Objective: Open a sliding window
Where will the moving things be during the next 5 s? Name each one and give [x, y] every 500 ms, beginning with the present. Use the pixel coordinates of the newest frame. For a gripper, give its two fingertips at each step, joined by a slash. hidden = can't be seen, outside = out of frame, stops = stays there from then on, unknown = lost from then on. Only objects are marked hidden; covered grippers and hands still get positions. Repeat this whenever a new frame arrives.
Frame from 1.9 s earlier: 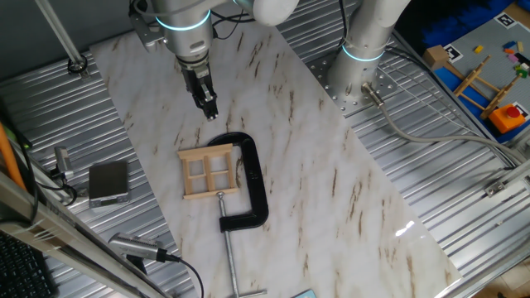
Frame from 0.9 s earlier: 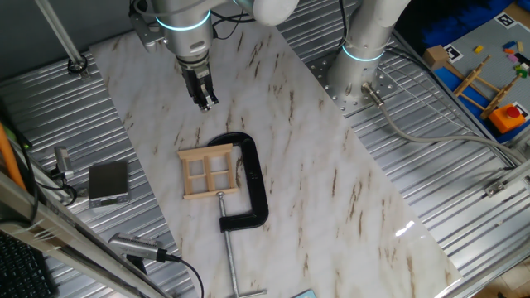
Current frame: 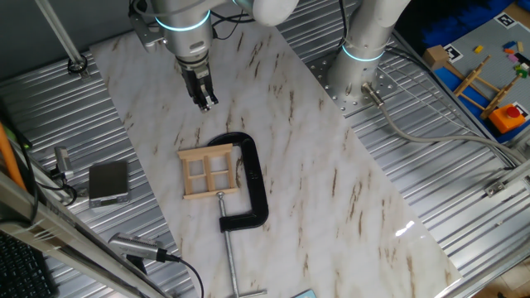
gripper: [204, 110]/[204, 110] [204, 110]/[204, 110] [205, 110]/[205, 110] [208, 109]/[208, 109] [208, 109]/[208, 109] [209, 109]/[209, 109] [208, 109]/[208, 109] [209, 109]/[209, 109] [209, 109]/[209, 109] [204, 121]/[204, 121] [196, 140]/[196, 140]

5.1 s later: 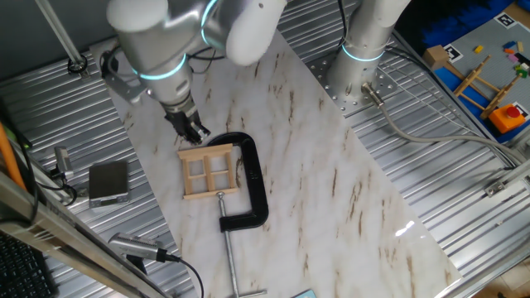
gripper: [196, 144]/[196, 144] [197, 151]/[197, 151] [197, 148]/[197, 148] [197, 149]/[197, 149] [197, 150]/[197, 150] [203, 163]/[203, 163] [203, 177]/[203, 177] stops

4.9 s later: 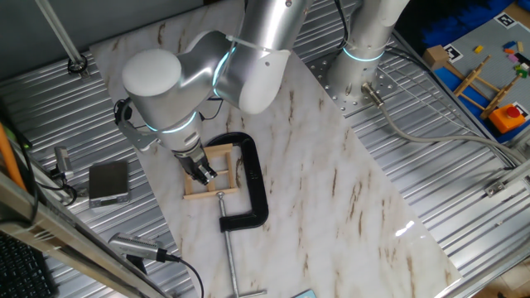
gripper: [203, 181]/[203, 181] [204, 181]/[204, 181] [204, 181]/[204, 181] [204, 181]/[204, 181] [204, 181]/[204, 181] [203, 180]/[203, 180] [199, 172]/[199, 172] [196, 171]/[196, 171] [196, 175]/[194, 167] [196, 179]/[194, 168] [197, 181]/[195, 170]

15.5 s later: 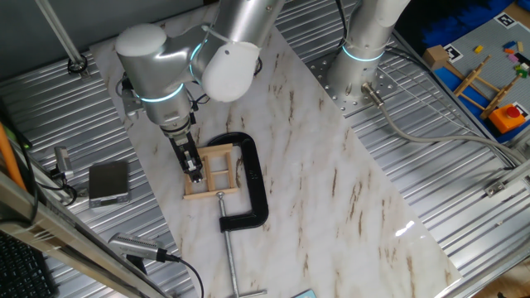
gripper: [199, 184]/[196, 174] [199, 185]/[196, 175] [200, 187]/[195, 173] [199, 187]/[194, 172] [199, 182]/[192, 167] stops

